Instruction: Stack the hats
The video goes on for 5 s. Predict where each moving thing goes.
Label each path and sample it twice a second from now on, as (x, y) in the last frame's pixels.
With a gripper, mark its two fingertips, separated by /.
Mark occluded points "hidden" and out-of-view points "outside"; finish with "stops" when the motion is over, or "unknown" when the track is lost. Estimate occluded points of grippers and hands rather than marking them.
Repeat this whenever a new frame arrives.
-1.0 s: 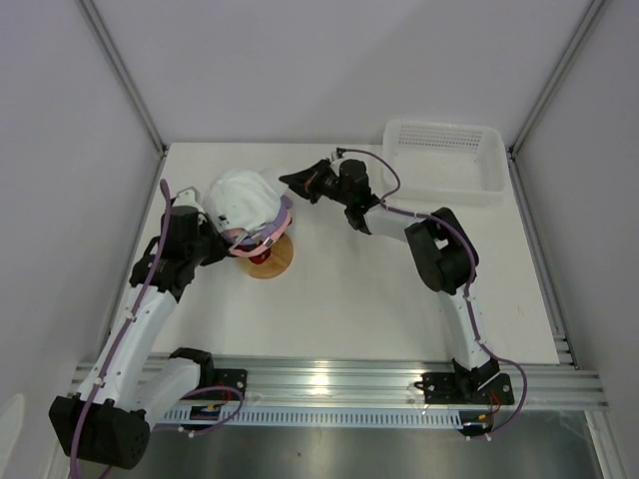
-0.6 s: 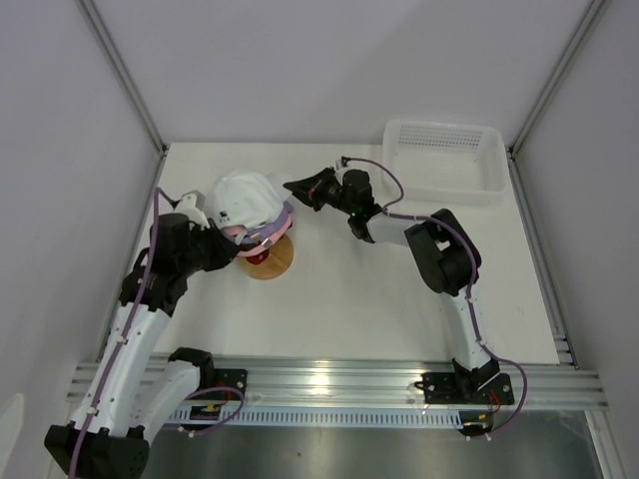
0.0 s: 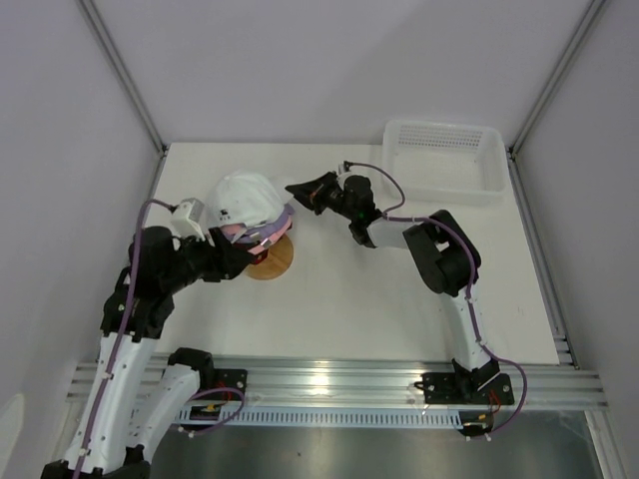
white cap: (249, 202) (249, 202) (250, 202) (251, 204) (254, 208) (262, 217) (267, 221) (270, 219) (273, 209) (272, 194) (270, 191)
purple cap: (256, 217) (256, 217) (256, 217) (256, 217) (258, 222) (264, 229) (267, 229) (269, 226) (273, 214) (272, 201) (271, 198)
pink cap: (257, 227) (257, 227) (257, 227) (257, 228) (259, 233) (264, 240) (265, 240) (267, 236) (270, 224) (269, 211) (268, 208)
dark red cap: (256, 233) (256, 233) (256, 233) (256, 234) (260, 239) (265, 245) (265, 244) (267, 240) (270, 228) (268, 214) (267, 211)
round wooden hat stand: (266, 255) (266, 255) (266, 255) (266, 257) (270, 262) (275, 267) (275, 267) (276, 264) (279, 253) (279, 239) (278, 236)
robot's left gripper: (237, 255)/(253, 255) (229, 222)/(245, 223) (237, 227)/(250, 229) (252, 232)/(252, 232) (264, 239)/(264, 239) (279, 257)/(279, 257) (286, 264)/(286, 264) (289, 263)/(289, 263) (286, 255)/(286, 255) (276, 243)/(276, 243) (274, 239)/(274, 239)
robot's right gripper: (287, 191)/(287, 191) (287, 191)/(287, 191) (286, 189)/(286, 189) (286, 189)/(286, 189) (283, 194)/(283, 194) (283, 198)/(283, 198) (284, 196)/(284, 196) (290, 196)/(290, 196) (297, 184)/(297, 184) (302, 173)/(302, 173) (304, 171)/(304, 172)

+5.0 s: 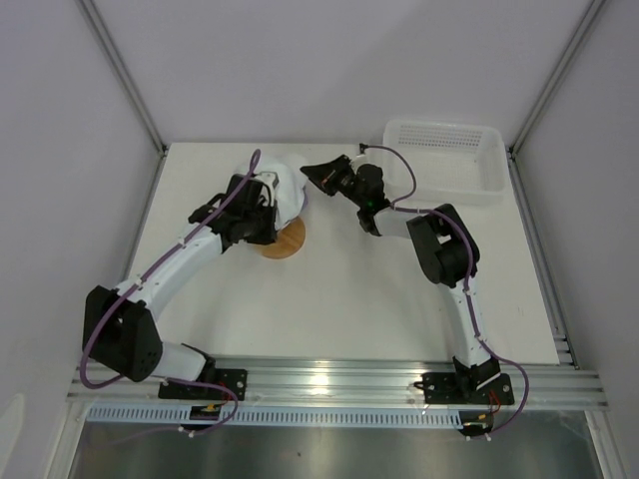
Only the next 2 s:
robot's left gripper: (274, 239)/(274, 239) (254, 243)/(276, 246) (217, 221)/(253, 227) (205, 226)/(241, 220) (199, 261)/(234, 260)
robot's right gripper: (304, 171)/(304, 172) (310, 179)/(325, 189) (360, 148)/(385, 156) (421, 191)/(454, 195) (430, 232)/(463, 239)

